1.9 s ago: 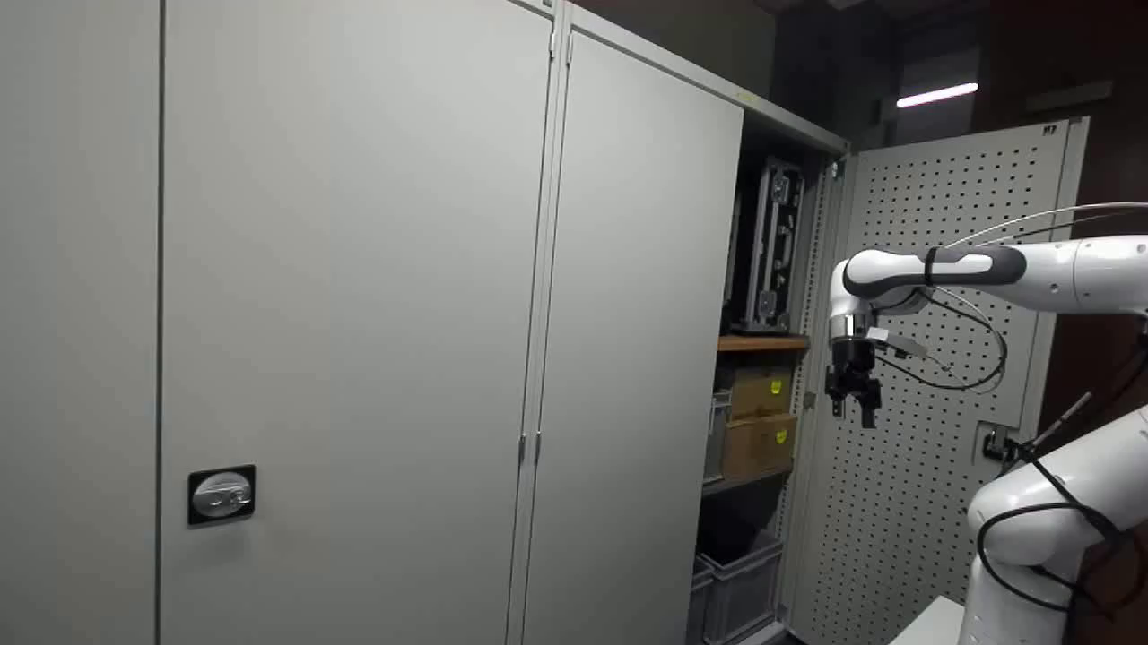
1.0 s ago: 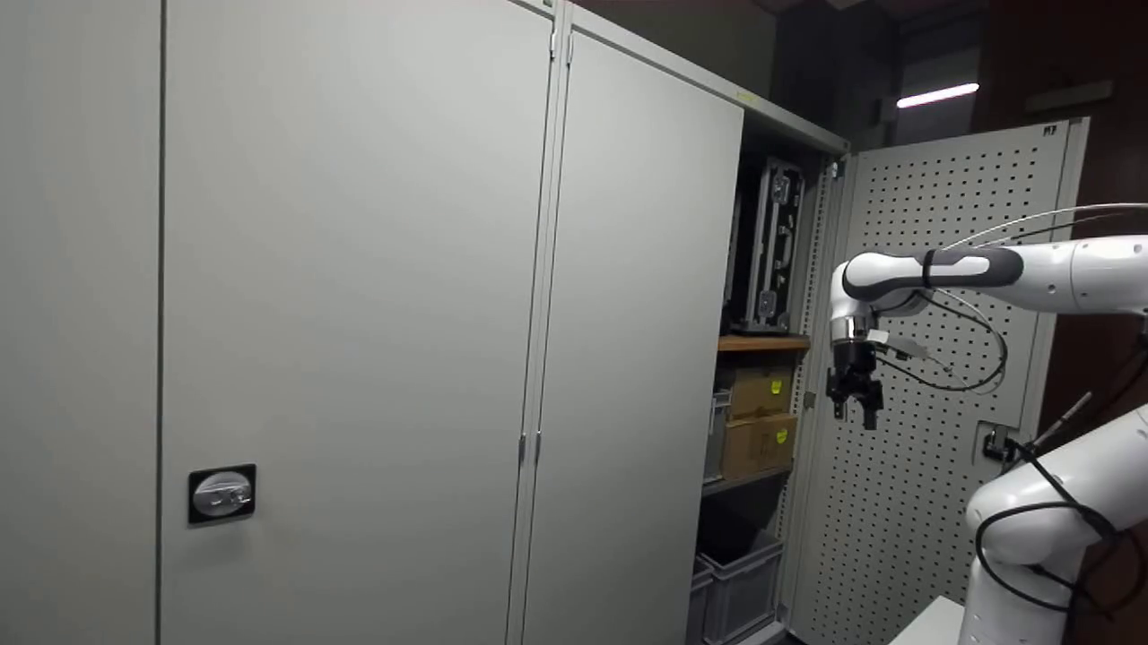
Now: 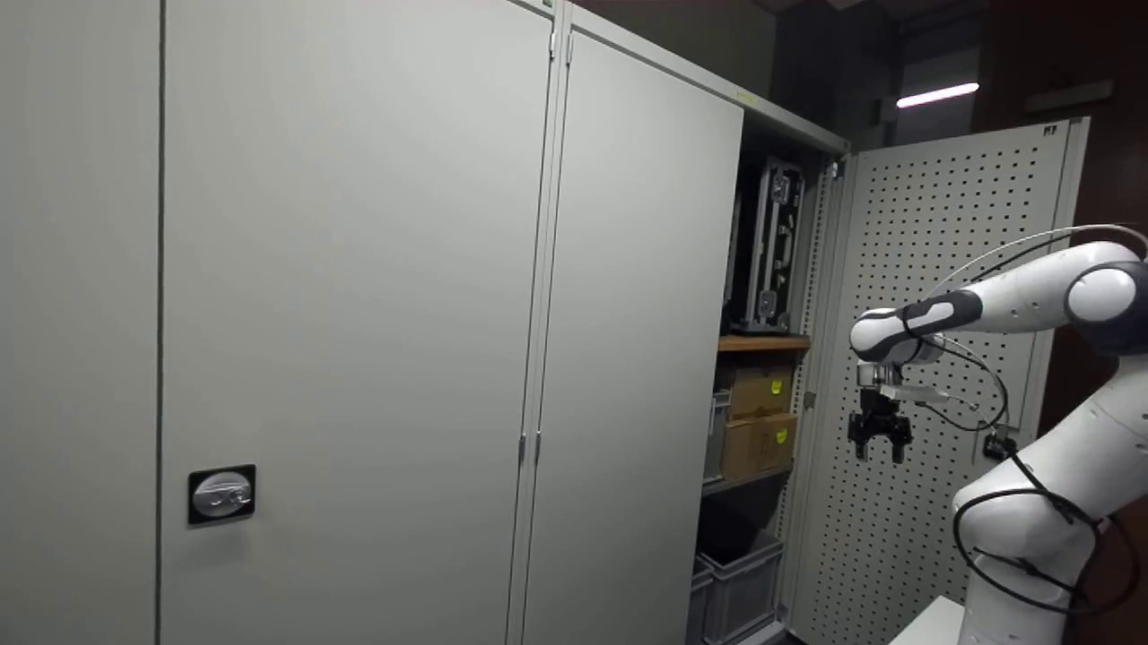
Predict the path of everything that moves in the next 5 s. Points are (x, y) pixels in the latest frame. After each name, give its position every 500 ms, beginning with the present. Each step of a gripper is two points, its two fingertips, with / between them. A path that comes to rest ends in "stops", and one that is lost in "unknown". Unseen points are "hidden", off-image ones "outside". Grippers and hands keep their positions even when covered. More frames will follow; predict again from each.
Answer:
gripper: (894, 462)/(862, 461) (920, 477)/(886, 477) (951, 478)/(916, 479) (1004, 479)/(965, 479) (1034, 452)/(992, 450) (1031, 452)/(989, 450) (1011, 448)/(971, 445) (1006, 450)/(967, 446) (1013, 450)/(975, 444) (1018, 460)/(981, 454) (1038, 463)/(1001, 459)

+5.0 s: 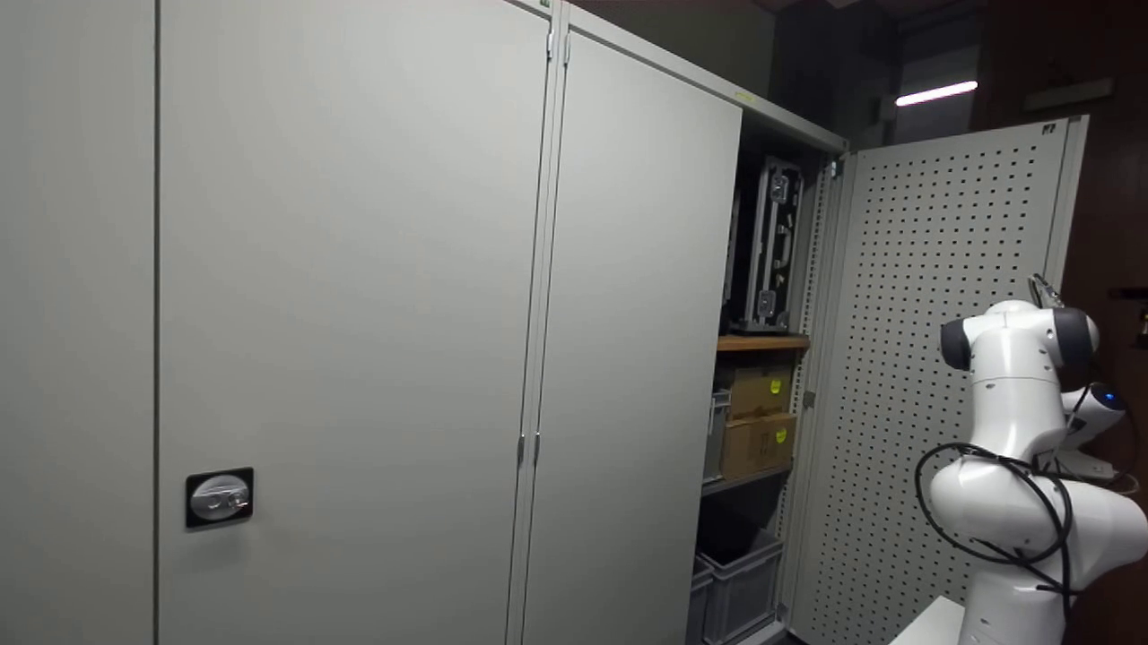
gripper: (1038, 463)/(1001, 459) (1051, 452)/(1014, 449) (1039, 446)/(1006, 443) (1043, 447)/(1010, 445) (1045, 442)/(1014, 440) (1041, 442)/(1012, 440) (1039, 442)/(1010, 440) (1025, 439)/(998, 436) stops

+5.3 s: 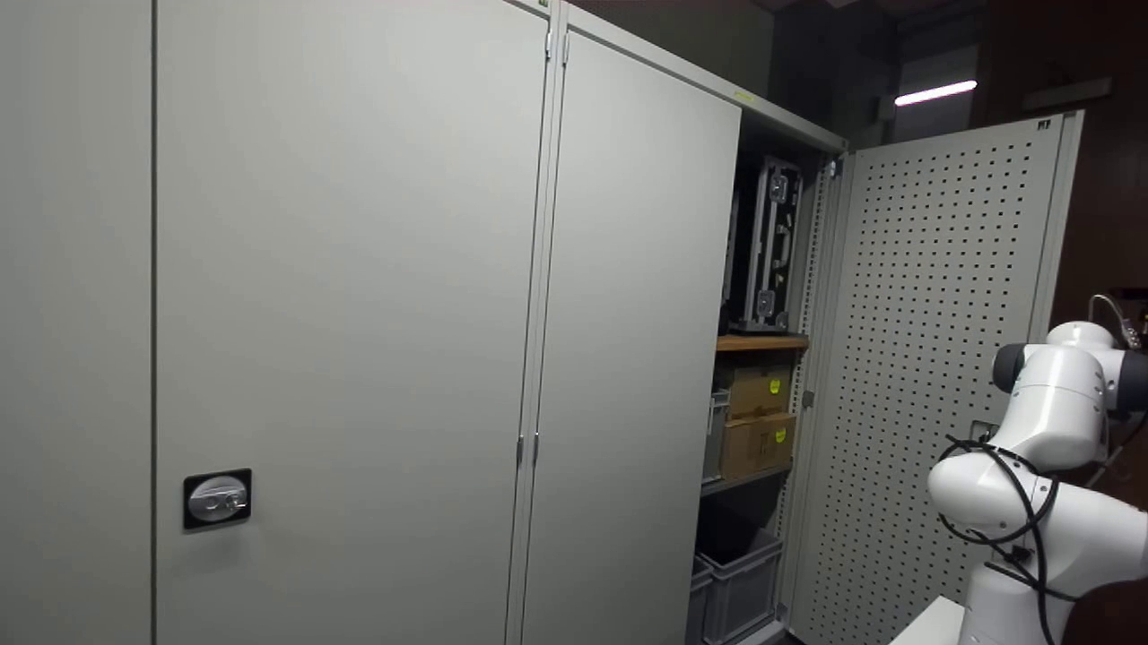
grey metal cabinet door: (913, 408) (910, 410) (906, 410) (901, 411) (895, 412) (891, 412) (886, 412) (879, 412) (872, 413) (864, 414) (859, 414)
gripper: (1016, 441)/(993, 438) (1009, 438)/(987, 435) (1002, 435)/(981, 430) (1000, 430)/(979, 424) (987, 424)/(967, 418) (969, 416)/(951, 410) (958, 410)/(939, 403) (947, 406)/(926, 399) (930, 402)/(909, 394) (918, 398)/(897, 390) (908, 395)/(886, 387)

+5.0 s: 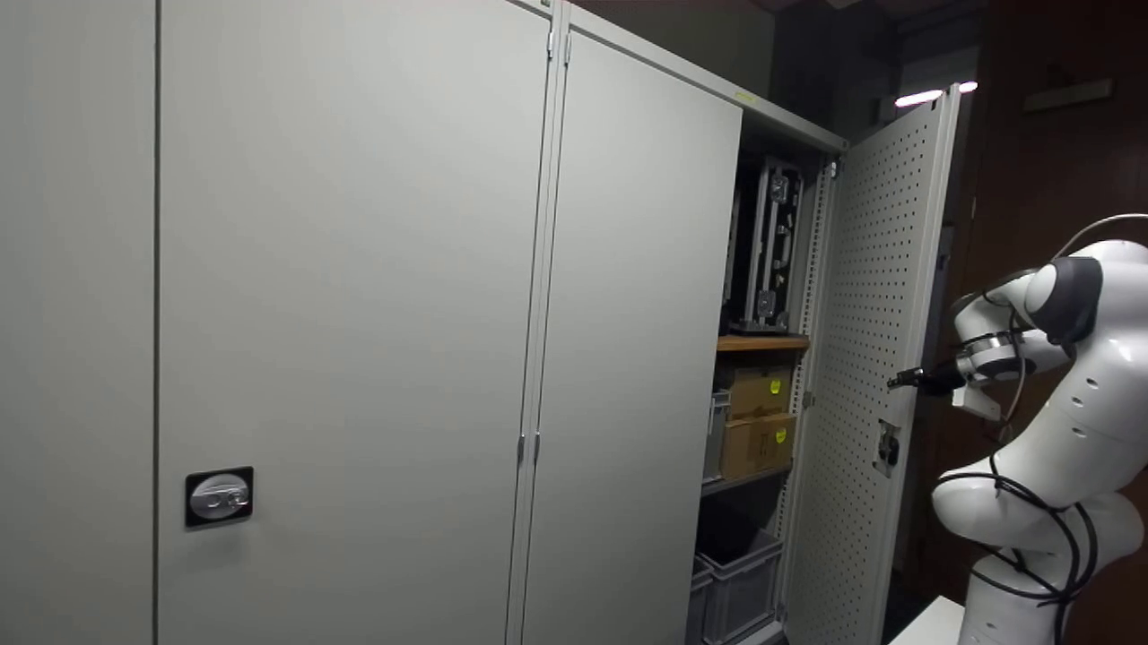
grey metal cabinet door: (859, 414) (849, 414) (839, 414) stops
gripper: (908, 395)/(886, 387) (895, 399)/(874, 391) (876, 397)/(856, 390) (860, 395)/(840, 389) (846, 395)/(827, 389) (831, 396)/(815, 391) (826, 395)/(812, 390) (859, 404)/(843, 408) (905, 391)/(880, 396) (934, 396)/(903, 395) (933, 403)/(903, 400)

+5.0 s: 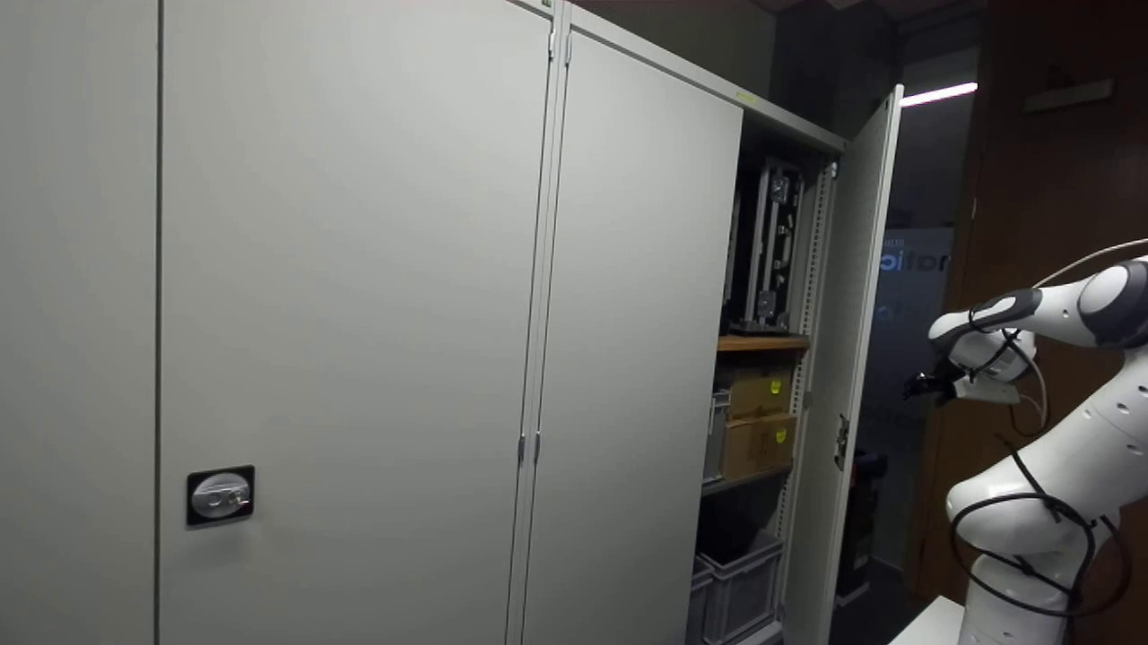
grey metal cabinet door: (832, 414) (829, 414) (829, 414) (830, 414) (829, 414) (826, 413) (821, 412) (815, 411) (810, 410) stops
gripper: (933, 403)/(903, 400) (912, 414)/(895, 412) (885, 409)/(884, 409) (872, 406)/(872, 406) (856, 401)/(856, 401) (847, 397)/(846, 397) (837, 394)/(837, 394) (827, 386)/(827, 386) (819, 376)/(819, 376) (818, 368)/(818, 368) (813, 368)/(813, 368)

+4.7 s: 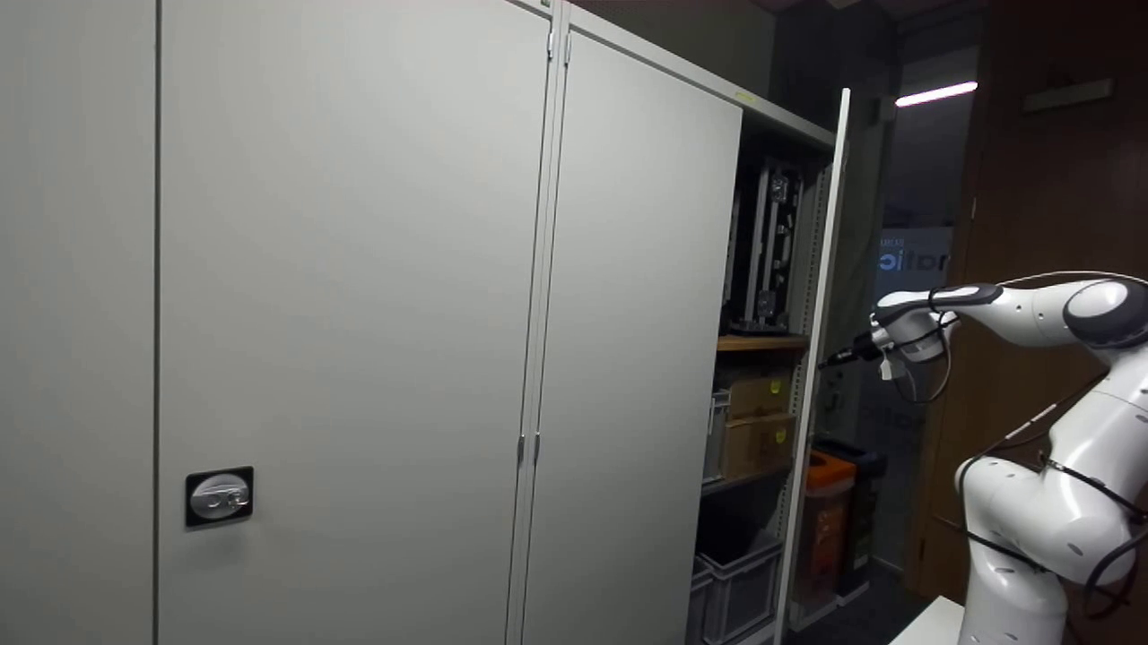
grey metal cabinet door: (807, 410) (804, 409) (804, 408) (804, 408) (804, 408) (799, 407) (793, 406) (785, 404) (781, 403) (775, 401) (769, 399)
gripper: (817, 368)/(816, 368) (812, 368)/(812, 368) (812, 369)/(812, 369) (812, 369)/(812, 369) (812, 369)/(812, 369) (811, 370)/(811, 370) (789, 364)/(789, 364) (765, 355)/(765, 355) (762, 353)/(762, 353) (749, 350)/(749, 350) (738, 347)/(738, 347)

